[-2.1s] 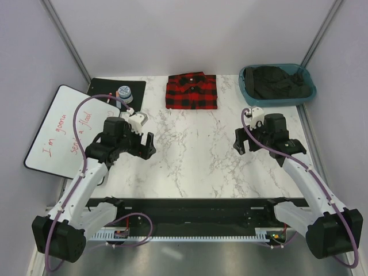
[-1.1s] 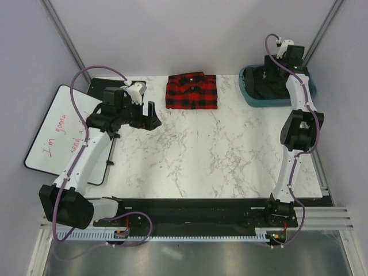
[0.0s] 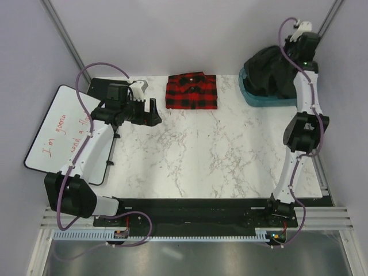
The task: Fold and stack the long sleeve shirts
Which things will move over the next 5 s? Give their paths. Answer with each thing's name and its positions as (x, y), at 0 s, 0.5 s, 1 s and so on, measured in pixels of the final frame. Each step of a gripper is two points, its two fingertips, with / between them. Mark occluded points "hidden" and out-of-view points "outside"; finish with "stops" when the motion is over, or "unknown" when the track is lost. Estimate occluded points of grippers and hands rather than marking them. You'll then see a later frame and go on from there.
dark pinstriped long sleeve shirt: (273, 73) (262, 45) (249, 110) (239, 145) (221, 147) (198, 148) (198, 148) (198, 148) (198, 147) (194, 140) (194, 138)
robot's left gripper: (144, 117)/(161, 120) (136, 114)/(153, 115) (140, 121)/(156, 124) (142, 123)/(157, 127) (144, 129)/(158, 131) (142, 134)/(155, 132) (137, 136)/(147, 133) (162, 146)/(172, 150) (142, 140)/(152, 142) (150, 150)/(159, 151) (178, 142)/(188, 146)
robot's right gripper: (281, 49)/(281, 49) outside (249, 99)/(264, 97) (233, 133)/(248, 126) (188, 130)/(197, 131) (177, 105)/(189, 94) (171, 122)/(171, 121) (199, 71)/(211, 62) (175, 127)/(182, 114) (173, 100)/(173, 100) (201, 78)/(201, 78)

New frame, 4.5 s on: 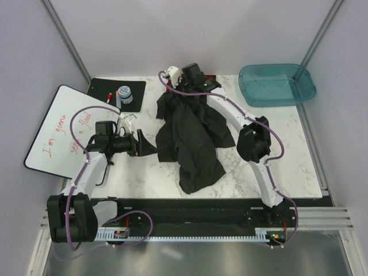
dark pinstriped long sleeve shirt: (193, 139) (194, 138) (195, 137) (194, 148) (194, 148) (194, 148) (194, 149) (194, 151) (194, 154) stops
robot's left gripper: (150, 150)/(159, 151) (178, 142)/(188, 146) (154, 121)/(154, 121) (153, 170)/(153, 170) (140, 157)/(143, 163) (136, 135)/(143, 141) (144, 119)/(152, 122) (164, 117)/(174, 120) (167, 126)/(176, 129) (176, 134)/(184, 138) (178, 140)/(178, 140)
robot's right gripper: (173, 100)/(173, 100) (201, 78)/(201, 78) (232, 123)/(236, 125) (233, 130)/(243, 127) (195, 111)/(203, 106) (183, 119)/(191, 115) (189, 123)/(189, 123) (196, 130)/(196, 130) (212, 169)/(212, 169) (212, 172)/(212, 172) (212, 174)/(212, 174)

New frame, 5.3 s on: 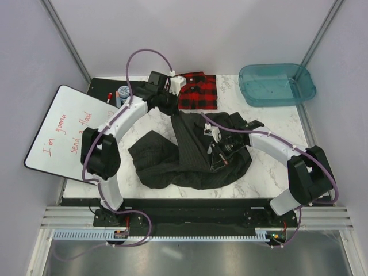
dark pinstriped long sleeve shirt: (195, 154) (197, 156) (205, 169) (210, 162) (215, 155) (215, 155) (216, 154) (217, 154) (217, 154) (217, 154) (220, 140)
robot's left gripper: (178, 113)/(178, 113) (191, 189)/(188, 196) (169, 162)/(170, 175) (151, 160)/(155, 177) (151, 165)/(153, 178) (161, 171)/(160, 180) (159, 163)/(160, 170) (153, 147)/(157, 156) (158, 155)/(162, 167) (161, 152)/(163, 156) (150, 121)/(150, 121)
robot's right gripper: (211, 170)/(211, 170) (220, 153)/(220, 153) (220, 149)/(220, 149) (229, 130)/(229, 130) (238, 114)/(238, 114) (242, 116)/(242, 116) (245, 118)/(245, 118) (247, 118)/(247, 118) (247, 118)/(247, 118) (246, 118)/(246, 118) (254, 98)/(254, 98)

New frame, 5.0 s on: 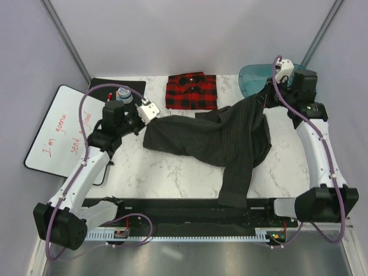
dark pinstriped long sleeve shirt: (220, 139) (218, 128) (216, 118) (215, 121) (215, 155) (208, 163) (204, 163) stops
robot's left gripper: (148, 118)/(148, 118) (134, 138)/(134, 138) (133, 144)/(133, 144) (114, 72)/(114, 72) (47, 87)/(47, 87) (70, 63)/(70, 63) (142, 117)/(142, 117) (147, 98)/(150, 101) (141, 139)/(146, 145) (134, 168)/(135, 170) (139, 138)/(143, 143)
robot's right gripper: (256, 95)/(256, 95) (252, 118)/(252, 118) (247, 127)/(247, 127) (290, 39)/(290, 39) outside (363, 27)/(363, 27) (251, 98)/(251, 98) (243, 96)/(251, 93) (257, 117)/(268, 110) (264, 157)/(266, 155) (258, 126)/(262, 123)

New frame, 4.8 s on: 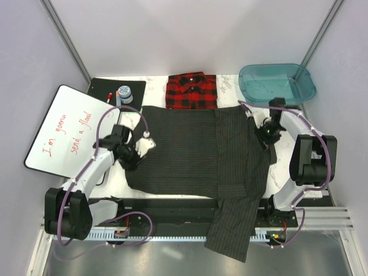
robot's left gripper: (133, 164)/(136, 169) (146, 133)/(149, 136) (143, 147)/(147, 152) (142, 145)/(148, 152) (141, 145)/(148, 152) (141, 145)/(148, 152) (141, 143)/(148, 149) (142, 98)/(148, 105) (148, 101)/(151, 108) (148, 104)/(149, 106) (149, 105)/(149, 107)
robot's right gripper: (261, 150)/(265, 147) (252, 125)/(256, 123) (247, 142)/(254, 131) (235, 199)/(232, 181) (232, 197)/(230, 185) (230, 190)/(229, 185) (230, 181)/(230, 181) (235, 113)/(235, 113) (244, 82)/(244, 82) (248, 66)/(248, 66) (250, 62)/(250, 62)

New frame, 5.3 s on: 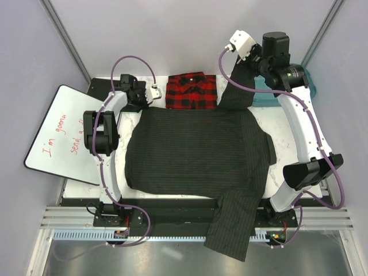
dark pinstriped long sleeve shirt: (204, 159) (205, 161) (206, 165) (205, 169) (205, 171) stops
robot's left gripper: (149, 107)/(149, 107) (145, 108)/(145, 108) (142, 125)/(142, 125) (143, 135)/(143, 135) (143, 146)/(143, 146) (135, 124)/(137, 128) (135, 125)/(138, 127) (132, 123)/(138, 127) (132, 126)/(140, 132) (130, 124)/(137, 127) (135, 131)/(138, 132)
robot's right gripper: (251, 58)/(251, 58) (267, 59)/(267, 59) (277, 89)/(277, 89) (268, 120)/(268, 120) (261, 127)/(261, 127) (260, 126)/(260, 126) (247, 119)/(247, 119) (230, 118)/(230, 118) (186, 128)/(186, 128) (196, 135)/(197, 118) (230, 131)/(234, 126)

